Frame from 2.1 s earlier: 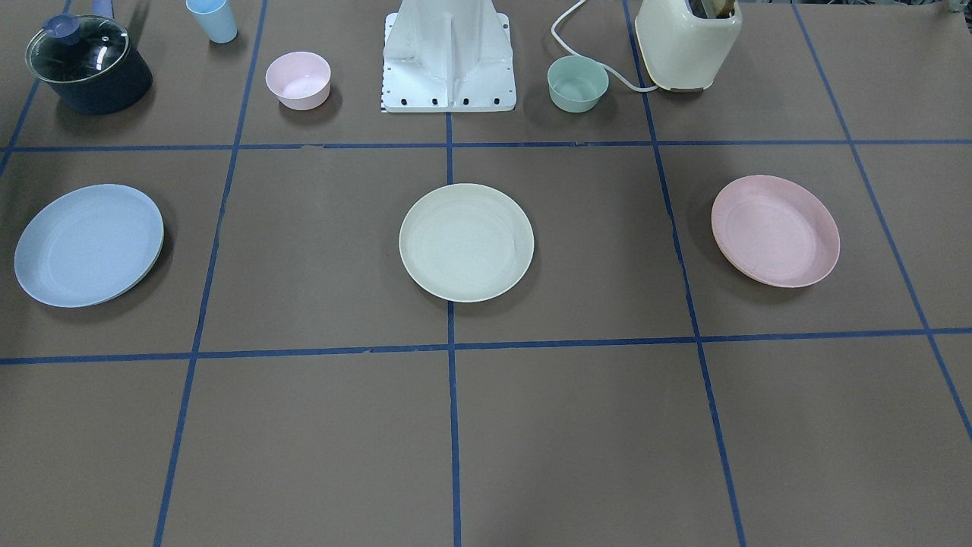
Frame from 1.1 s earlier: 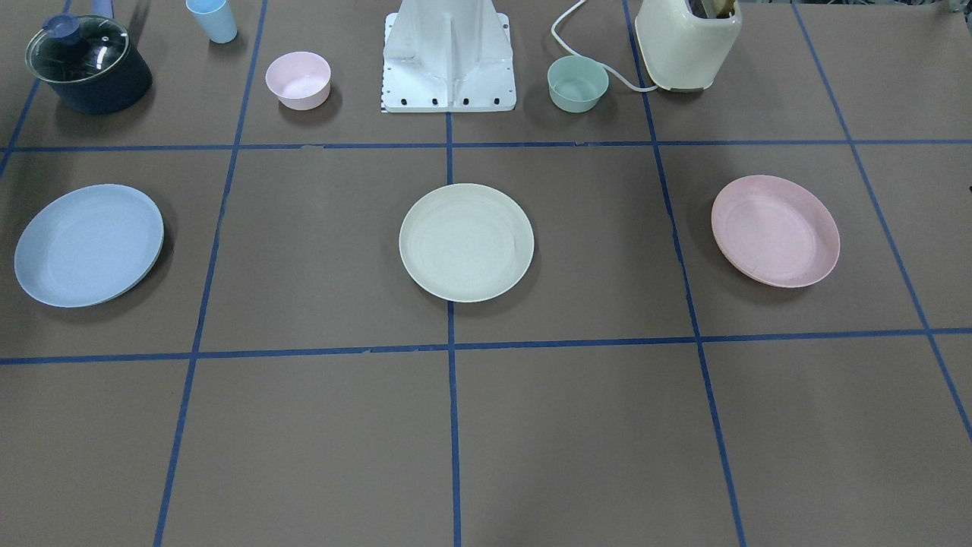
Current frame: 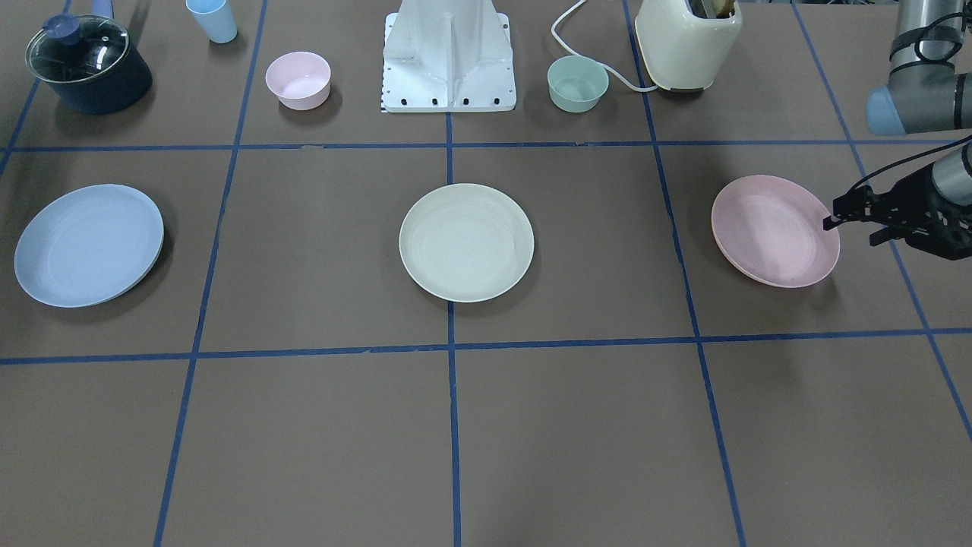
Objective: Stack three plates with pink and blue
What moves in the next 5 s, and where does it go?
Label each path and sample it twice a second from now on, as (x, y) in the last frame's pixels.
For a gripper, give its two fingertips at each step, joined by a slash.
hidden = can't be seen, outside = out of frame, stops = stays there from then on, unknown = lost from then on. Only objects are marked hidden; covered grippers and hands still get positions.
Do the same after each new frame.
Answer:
pink plate: (775, 231) (775, 231) (769, 230) (690, 214) (610, 199) (519, 189) (467, 188) (464, 206) (466, 228) (466, 240) (466, 240)
robot's left gripper: (867, 240)/(824, 225) (843, 241)/(804, 228) (826, 238)/(802, 230) (788, 234)/(786, 234) (665, 198)/(663, 198) (560, 186)/(558, 185) (533, 191)/(531, 191) (529, 202)/(515, 199) (548, 203)/(503, 192) stops
robot's right gripper: outside outside outside outside outside outside outside outside (22, 242)/outside (55, 254)/(1, 265) (46, 267)/(9, 274)

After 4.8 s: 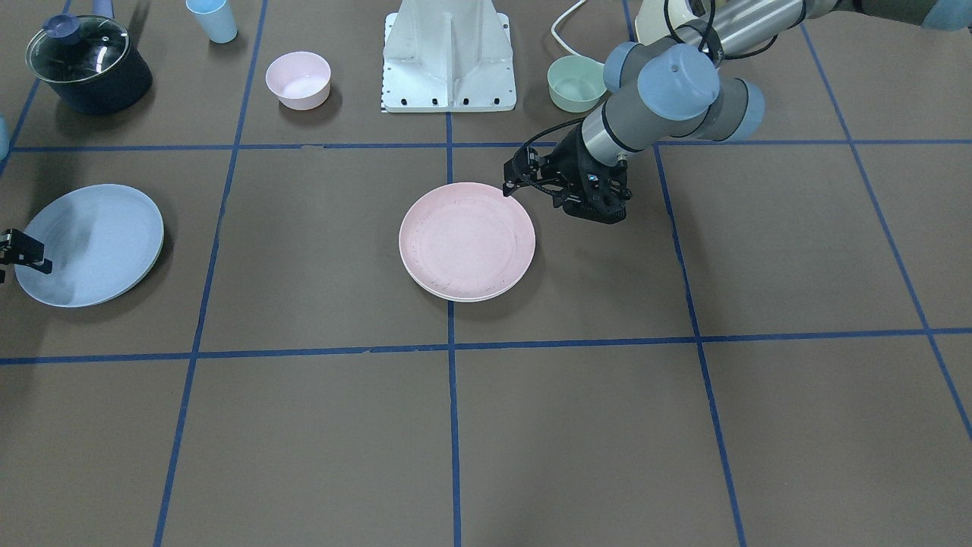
blue plate: (88, 245) (120, 249) (153, 253) (249, 238) (370, 217) (443, 211) (463, 228) (465, 237) stops
robot's left gripper: (549, 203)/(504, 192) (551, 203)/(505, 192) (561, 205)/(515, 194) (633, 200)/(589, 187) (675, 205)/(629, 193) (678, 206)/(633, 194) (677, 207)/(632, 195) (704, 215)/(658, 201) (827, 233)/(775, 214) outside/(922, 220) outside
robot's right gripper: (49, 264)/(5, 273) (39, 272)/(29, 275) (66, 259)/(63, 260) (171, 237)/(168, 238) (336, 203)/(333, 203) (395, 199)/(393, 199) (407, 211)/(394, 211) (362, 234)/(318, 232) (169, 266)/(116, 268) outside outside

